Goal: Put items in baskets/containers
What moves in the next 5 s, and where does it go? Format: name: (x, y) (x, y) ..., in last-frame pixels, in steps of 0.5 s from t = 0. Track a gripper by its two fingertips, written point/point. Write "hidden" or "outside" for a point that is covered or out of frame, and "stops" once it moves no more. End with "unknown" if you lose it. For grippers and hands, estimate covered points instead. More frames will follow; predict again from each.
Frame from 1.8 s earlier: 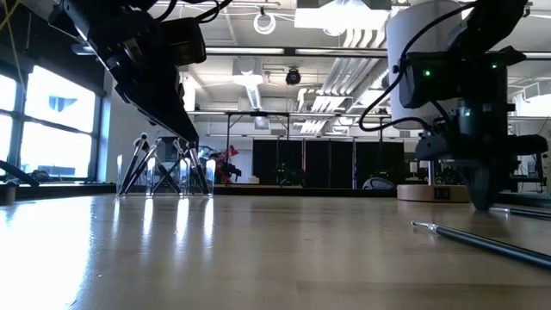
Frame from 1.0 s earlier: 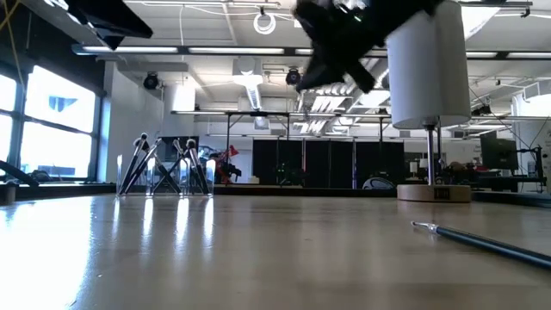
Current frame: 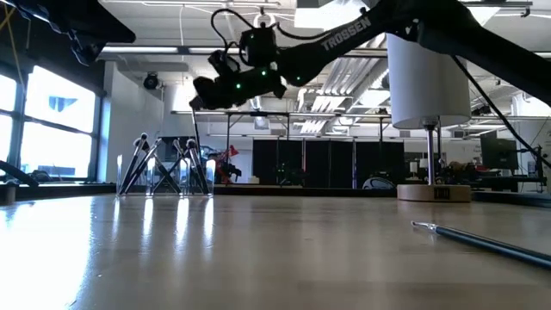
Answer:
thin black makeup brush: (197, 141) (199, 153) (200, 166) (201, 171) stops
black makeup brush with silver ferrule: (491, 245) (491, 245) (491, 245) (491, 245) (491, 245) (491, 245) (491, 235) (495, 225) (497, 236) stops
robot's left gripper: (135, 37)/(135, 37) (134, 43)/(134, 43) (134, 62)/(134, 62) (131, 70)/(131, 70) (131, 70)/(131, 70) (127, 73)/(127, 73) (126, 74)/(126, 74) (123, 78)/(123, 78) stops
robot's right gripper: (188, 100)/(188, 100) (193, 104)/(199, 104) (255, 91)/(257, 92) (337, 68)/(339, 68) (355, 93)/(375, 97) (393, 171)/(427, 179) (405, 205)/(439, 210) (433, 235)/(448, 236) (434, 215)/(435, 215) (434, 195)/(440, 195) (422, 202)/(439, 200)

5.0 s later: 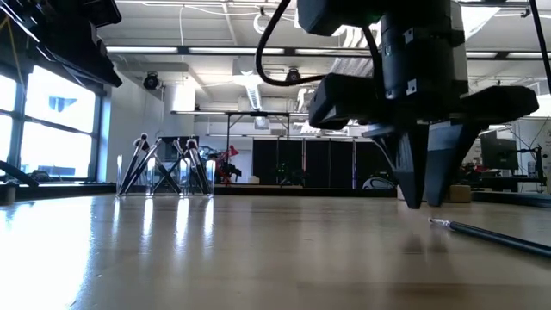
black makeup brush with silver ferrule: (497, 238) (497, 238) (387, 176) (277, 114) (215, 109) (184, 142) (171, 163) (167, 173) stops
robot's left gripper: (120, 80)/(120, 80) (117, 84)/(117, 84) (121, 85)/(121, 85) (131, 80)/(131, 80) (139, 80)/(139, 80) (138, 81)/(138, 80) (137, 80)/(137, 80) (150, 94)/(150, 93) (139, 78)/(139, 78) (140, 97)/(139, 96) (140, 99)/(140, 99)
robot's right gripper: (422, 202)/(439, 200) (431, 238)/(440, 237) (337, 160)/(337, 160) (228, 73)/(228, 73) (194, 58)/(194, 58) (171, 106)/(171, 106) (184, 90)/(188, 95) (248, 79)/(249, 81) (330, 79)/(331, 79) (387, 78)/(387, 78) (418, 98)/(418, 98)

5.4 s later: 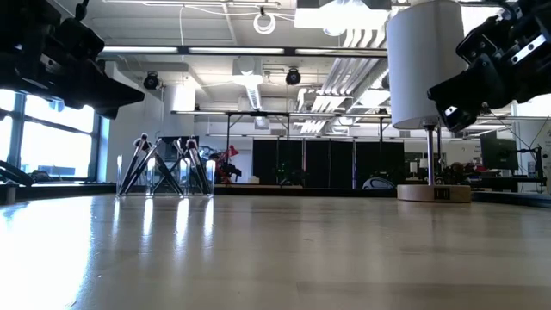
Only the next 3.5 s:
robot's right gripper: (429, 93)/(429, 93) (439, 82)/(439, 82) stops

